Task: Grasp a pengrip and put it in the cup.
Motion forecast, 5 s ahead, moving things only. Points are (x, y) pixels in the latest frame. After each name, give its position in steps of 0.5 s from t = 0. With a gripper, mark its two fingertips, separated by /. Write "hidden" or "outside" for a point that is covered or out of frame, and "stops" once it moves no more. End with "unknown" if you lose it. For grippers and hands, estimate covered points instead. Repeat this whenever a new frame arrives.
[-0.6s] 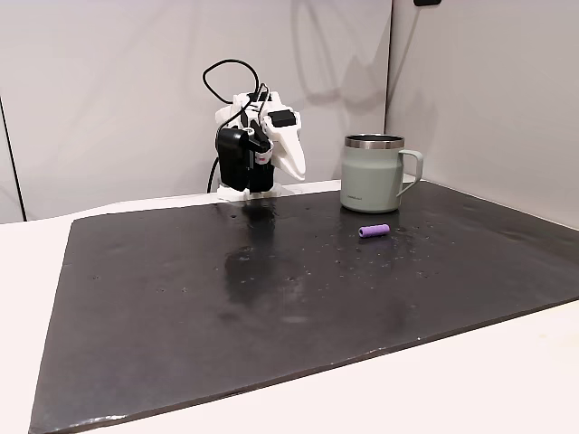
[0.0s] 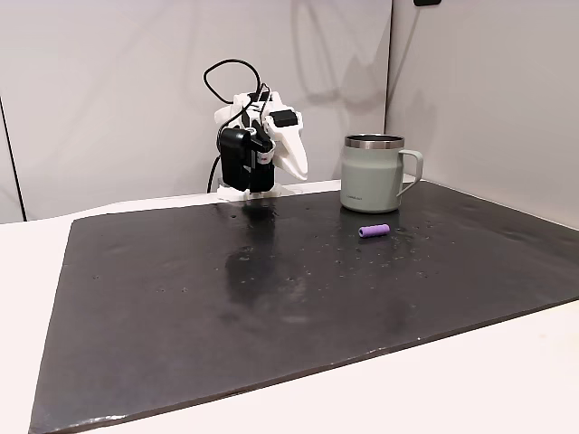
purple pen grip: (374, 231) (374, 231) (374, 231) (374, 231) (374, 231) (374, 231) (373, 230) (373, 227) (370, 117) hidden hidden
white robot gripper: (307, 175)/(305, 179) (325, 147)/(323, 152) (346, 127)/(342, 133) (376, 141)/(362, 147) (379, 185)/(364, 183) (377, 222)/(363, 213) (375, 240)/(365, 230) (374, 232)/(370, 227) (372, 119)/(368, 118) (382, 112)/(368, 116) (393, 104)/(367, 115)

